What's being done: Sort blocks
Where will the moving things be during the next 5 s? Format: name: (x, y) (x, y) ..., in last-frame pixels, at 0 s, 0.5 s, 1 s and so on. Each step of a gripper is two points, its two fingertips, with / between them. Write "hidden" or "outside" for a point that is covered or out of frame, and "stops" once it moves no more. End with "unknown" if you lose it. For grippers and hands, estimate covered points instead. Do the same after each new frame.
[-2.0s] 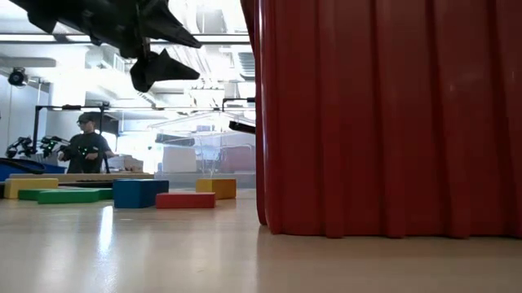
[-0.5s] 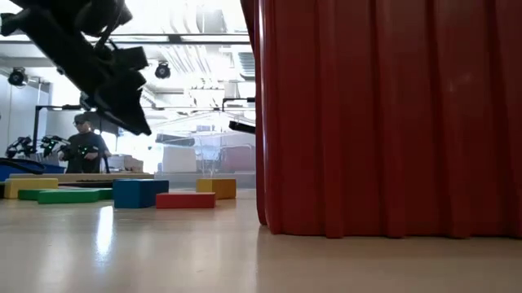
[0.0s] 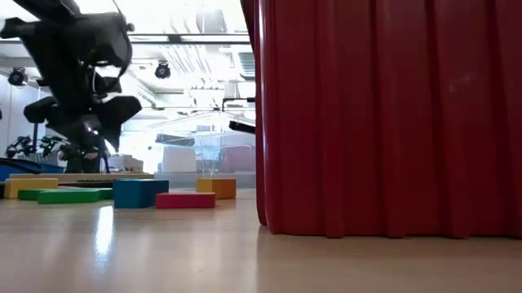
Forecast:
long red block: hidden hidden hidden hidden (69, 191) (72, 191) (82, 191) (99, 192) (106, 193) (106, 193) (114, 193)
flat green block: (90, 194) (90, 194) (90, 194) (90, 194) (90, 194) (90, 194) (90, 194) (90, 194) (82, 194) (82, 194) (72, 194)
yellow block: (31, 188) (31, 188) (31, 188) (28, 188) (20, 189) (16, 189) stops
black robot gripper: (117, 151)/(95, 150) (90, 179)/(63, 170) (82, 178)/(64, 171) (72, 176)/(70, 173) (70, 185)/(71, 181) (76, 186)/(77, 183) (87, 188)/(90, 185) (105, 190)/(107, 186) (100, 187)/(103, 184) (100, 182)/(103, 179) (92, 192)/(99, 186)

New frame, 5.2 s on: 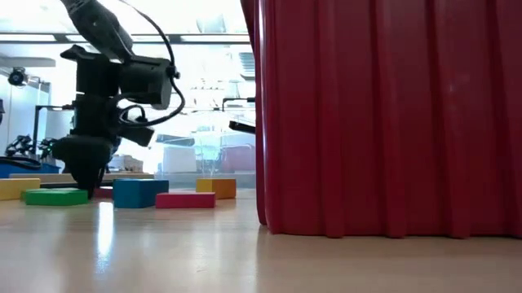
long red block: (118, 193) (131, 192) (131, 192) (131, 192) (130, 192) (129, 192) (125, 191) (122, 188) (134, 145) (177, 77) (218, 18)
blue block: (144, 191) (144, 191) (144, 191) (144, 191) (139, 191) (135, 191) (131, 190) stops
black robot gripper: (88, 199)/(96, 191) (121, 173)/(130, 166) (128, 170)/(139, 161) (122, 182)/(135, 175) (117, 189)/(130, 182) (111, 197)/(125, 189) (107, 198)/(119, 192) (105, 193)/(114, 189) (114, 152)/(120, 144) (166, 88)/(167, 87) (223, 37)/(218, 43)

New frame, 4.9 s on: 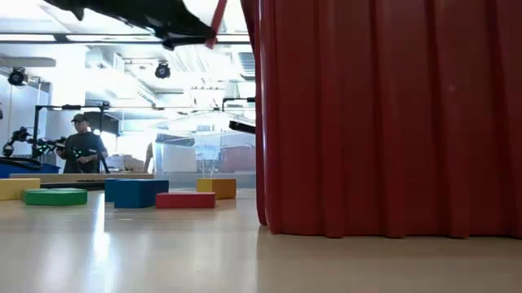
flat red block: (185, 200) (185, 200) (185, 200) (185, 200) (185, 200) (185, 200) (185, 200) (185, 200) (185, 199) (177, 189) (160, 157)
blue block: (135, 194) (135, 194) (135, 194) (135, 194) (135, 194) (135, 194) (135, 194) (132, 194) (130, 194) (127, 194) (122, 194)
black robot gripper: (216, 33)/(212, 39) (249, 52)/(244, 59) (281, 70)/(276, 78) (314, 88)/(308, 98) (251, 30)/(257, 47) (197, 57)/(194, 66) (188, 134)/(177, 122) (188, 186)/(189, 169) (189, 206)/(198, 196) (190, 199)/(194, 189) (173, 166)/(176, 156)

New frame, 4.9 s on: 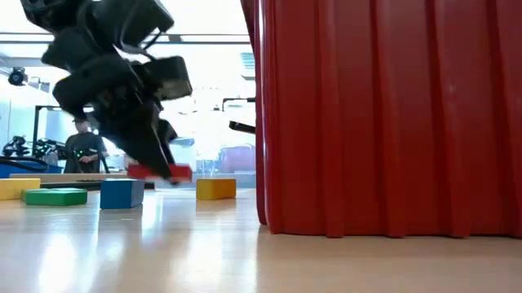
flat red block: (160, 173) (160, 94) (206, 18) (231, 24) hidden hidden hidden hidden hidden hidden hidden
black robot gripper: (175, 184)/(179, 173) (167, 95)/(167, 91) (219, 14)/(212, 19) (239, 17)/(234, 25) (273, 40)/(268, 50) (316, 75)/(310, 86) (314, 65)/(308, 82) (218, 37)/(222, 65) (99, 161)/(115, 152) (62, 186)/(86, 181) (38, 199)/(68, 193)

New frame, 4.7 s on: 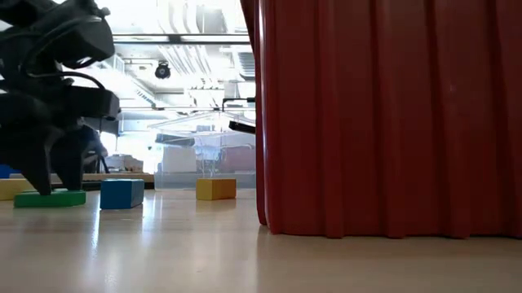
flat green block: (49, 199) (49, 199) (49, 199) (62, 186) (77, 170) hidden hidden hidden hidden hidden hidden
flat green block: (67, 195) (74, 195) (81, 195) stops
black robot gripper: (47, 195)/(75, 192) (33, 201)/(63, 194) (20, 208)/(51, 196) (45, 193)/(68, 183) (75, 173)/(87, 165) (141, 111)/(147, 106) (207, 50)/(207, 47) (259, 0)/(255, 1) (258, 0)/(256, 4) (257, 0)/(257, 7) (169, 53)/(176, 67)

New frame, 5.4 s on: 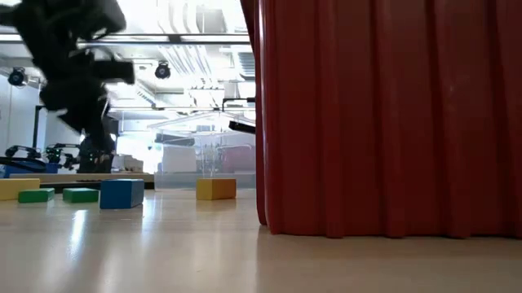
flat green block: (81, 195) (81, 195) (81, 195) (81, 195) (61, 196) (60, 196) (60, 196) (59, 196) (63, 197) (106, 146) (188, 29)
flat green block: (37, 195) (37, 195) (37, 195) (37, 195) (11, 196) (11, 196) (11, 196) (11, 196) (19, 195) stops
black robot gripper: (110, 153)/(108, 146) (89, 177)/(92, 172) (79, 182)/(86, 176) (82, 183)/(97, 177) (60, 204)/(83, 192) (62, 200)/(85, 191) (50, 203)/(77, 191) (47, 204)/(72, 193) (69, 204)/(82, 196) (113, 147)/(119, 138) (192, 22)/(187, 29)

